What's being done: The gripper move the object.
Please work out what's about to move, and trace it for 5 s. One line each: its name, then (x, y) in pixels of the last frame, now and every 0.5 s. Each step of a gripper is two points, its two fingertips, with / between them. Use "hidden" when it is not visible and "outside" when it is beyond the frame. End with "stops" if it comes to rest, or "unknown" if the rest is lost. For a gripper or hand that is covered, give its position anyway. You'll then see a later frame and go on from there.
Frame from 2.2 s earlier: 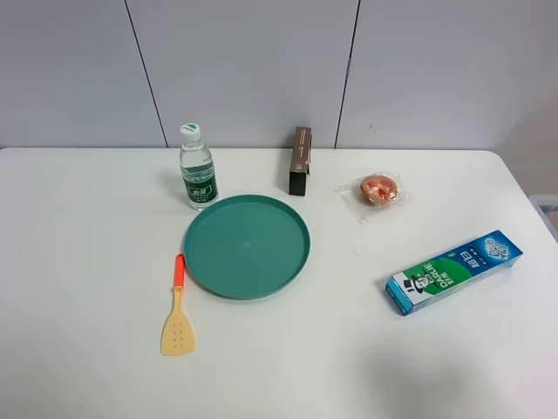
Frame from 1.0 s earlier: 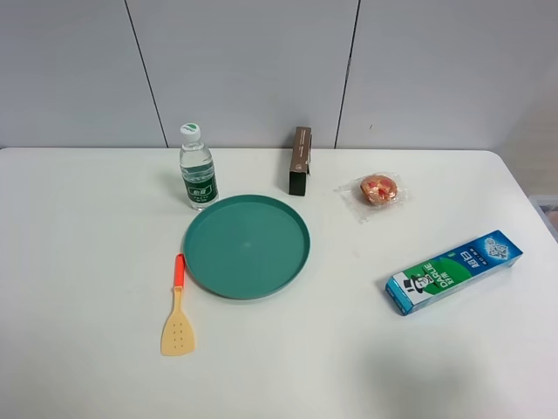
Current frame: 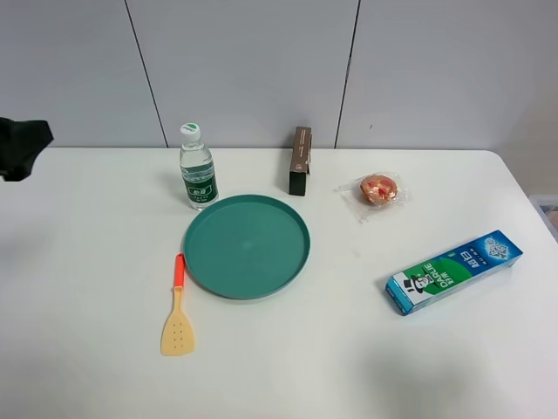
clear water bottle with green label: (198, 169) (198, 169) (198, 169) (198, 169) (198, 169) (198, 169) (198, 169) (198, 169) (198, 169) (207, 153) (259, 132)
black robot gripper: (49, 131)/(2, 122) (114, 141)/(52, 133) (154, 154)/(90, 143) (176, 170)/(117, 155) (197, 185)/(145, 166) (213, 188)/(163, 168) (223, 178)/(173, 160) (225, 171)/(180, 157) (219, 167)/(184, 157) (230, 151)/(192, 142) (285, 132)/(243, 121)

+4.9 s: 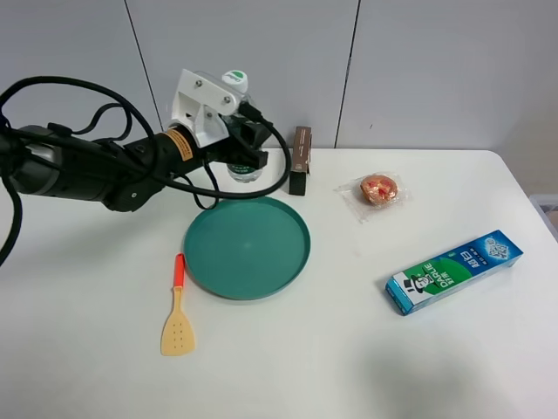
clear water bottle with green label: (241, 129) (313, 140) (341, 181) (345, 196) (345, 206) (345, 215) (348, 219) stops
black robot gripper: (266, 128)/(225, 119) (344, 145)/(299, 131) (368, 184)/(328, 169) (372, 198)/(332, 184) (371, 208)/(332, 193) (374, 214)/(333, 198) (387, 192)/(332, 170) (388, 112)/(322, 87) outside outside outside

